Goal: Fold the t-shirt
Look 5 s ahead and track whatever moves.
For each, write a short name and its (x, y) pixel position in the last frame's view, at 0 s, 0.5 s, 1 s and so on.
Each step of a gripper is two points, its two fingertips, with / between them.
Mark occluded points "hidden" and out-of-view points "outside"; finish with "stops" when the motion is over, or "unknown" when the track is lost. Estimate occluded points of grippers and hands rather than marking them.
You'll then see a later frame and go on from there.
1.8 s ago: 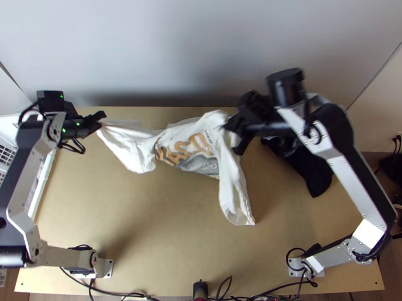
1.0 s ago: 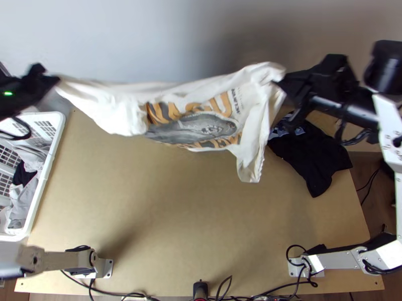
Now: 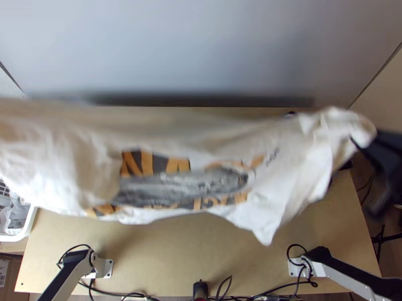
white printed t-shirt: (168, 162) (176, 183) (183, 204) (188, 206) (190, 197) (191, 189) (191, 180) (189, 173) (185, 171) stops
robot's left gripper: outside outside (43, 168)/(43, 168) (76, 139)/(76, 139) (121, 139)/(121, 139) (136, 130)/(136, 130) (135, 117)/(135, 117) (126, 115)/(126, 115) stops
robot's right gripper: (340, 124)/(341, 123) (328, 196)/(329, 195) (295, 199)/(296, 199) (270, 169)/(270, 169) (257, 153)/(258, 153) (252, 141)/(252, 140) (256, 130)/(256, 129) (261, 128)/(261, 128) (258, 123)/(271, 116) (235, 116)/(248, 105) (218, 130)/(228, 117)

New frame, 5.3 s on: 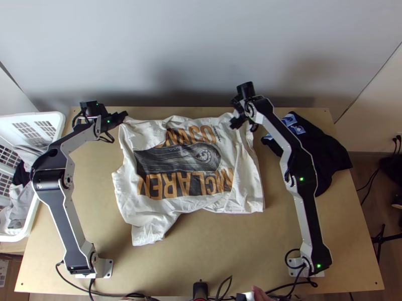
robot's right gripper: (237, 120)/(250, 108) (256, 101)/(273, 91) (240, 109)/(256, 100) (244, 108)/(258, 107) (243, 110)/(255, 110) (242, 108)/(255, 107) (243, 110)/(251, 108) (244, 110)/(244, 110) (251, 106)/(251, 106) (258, 107)/(258, 107) (263, 113)/(263, 113)

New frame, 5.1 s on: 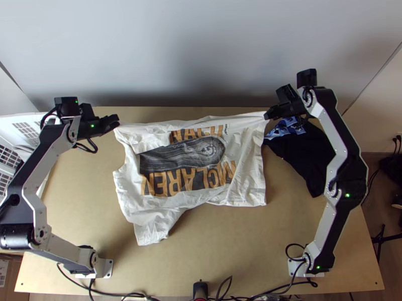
white printed t-shirt: (188, 169) (186, 173) (185, 176) stops
robot's left gripper: (120, 125)/(120, 125) (118, 137)/(118, 137) (123, 161)/(123, 161) (120, 173)/(131, 170) (114, 167)/(130, 165) (111, 199)/(129, 202) (115, 211)/(133, 210) (120, 211)/(136, 208) (131, 201)/(131, 201) stops
robot's right gripper: (264, 114)/(264, 114) (268, 125)/(268, 125) (269, 147)/(269, 147) (266, 162)/(270, 160) (265, 165)/(280, 156) (270, 208)/(284, 199) (267, 224)/(280, 214) (266, 225)/(279, 216) (265, 217)/(278, 209) (254, 206)/(266, 198) (252, 202)/(260, 196)

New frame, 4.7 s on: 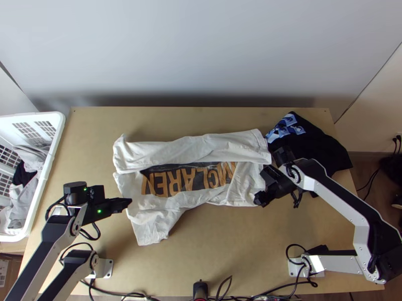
white printed t-shirt: (186, 177) (186, 177) (185, 177) (184, 172) (183, 166) (182, 162) stops
robot's left gripper: (132, 202)/(132, 202) (132, 202)/(132, 202) (123, 189)/(123, 189) (109, 184)/(109, 184) (107, 172)/(107, 172) (110, 147)/(110, 147) (114, 156)/(118, 152) (96, 177)/(111, 170) (102, 190)/(117, 184) (112, 182)/(126, 177) (117, 177)/(119, 176)
robot's right gripper: (252, 204)/(263, 196) (257, 198)/(258, 197) (265, 186)/(265, 185) (278, 185)/(278, 185) (275, 168)/(275, 168) (266, 150)/(267, 150) (265, 146)/(265, 146) (266, 148)/(266, 148) (265, 150)/(265, 150) (265, 154)/(265, 154) (265, 158)/(265, 158)

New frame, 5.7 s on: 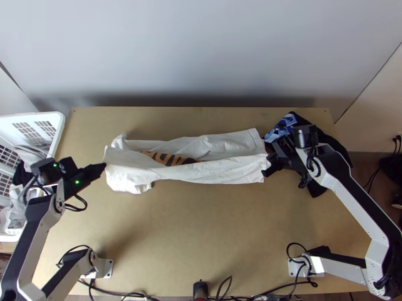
white printed t-shirt: (182, 161) (183, 165) (184, 168) (185, 172) (186, 172) (187, 168) (187, 163) (187, 161) stops
robot's left gripper: (107, 165)/(107, 165) (102, 153)/(102, 153) (110, 175)/(110, 175) (114, 211)/(114, 211) (111, 202)/(111, 202) (103, 184)/(103, 184) (105, 162)/(105, 162) (111, 152)/(111, 152) (118, 152)/(118, 152) (120, 155)/(129, 150) (107, 150)/(123, 142)
robot's right gripper: (265, 157)/(265, 157) (270, 154)/(270, 154) (274, 174)/(274, 174) (274, 196)/(274, 196) (279, 186)/(279, 186) (280, 178)/(280, 177) (276, 162)/(277, 162) (270, 152)/(270, 152) (261, 149)/(261, 149) (257, 145)/(275, 136) (225, 139)/(243, 128)

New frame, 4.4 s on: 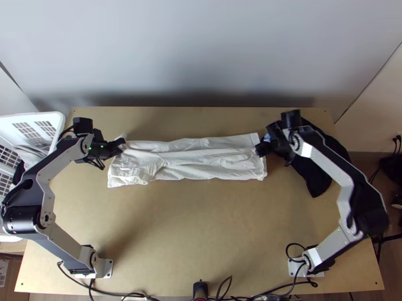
white printed t-shirt: (187, 159) (187, 159) (187, 159) (187, 159) (187, 160) (185, 159) (176, 157) (168, 155) (160, 155) (171, 150) (187, 149)
robot's left gripper: (122, 153)/(124, 152) (111, 150)/(127, 142) (91, 163)/(108, 153) (97, 171)/(110, 158) (113, 168)/(119, 153) (124, 166)/(128, 152) (128, 154)/(128, 154) (111, 142)/(111, 142) (102, 145)/(102, 145) (131, 128)/(131, 127) (172, 127)/(173, 127)
robot's right gripper: (255, 148)/(272, 140) (239, 136)/(259, 124) (186, 167)/(198, 152) (175, 176)/(185, 162) (173, 178)/(184, 164) (174, 176)/(184, 163) (176, 172)/(187, 158) (185, 162)/(198, 150) (202, 154)/(215, 142) (217, 152)/(232, 142) (233, 149)/(249, 141)

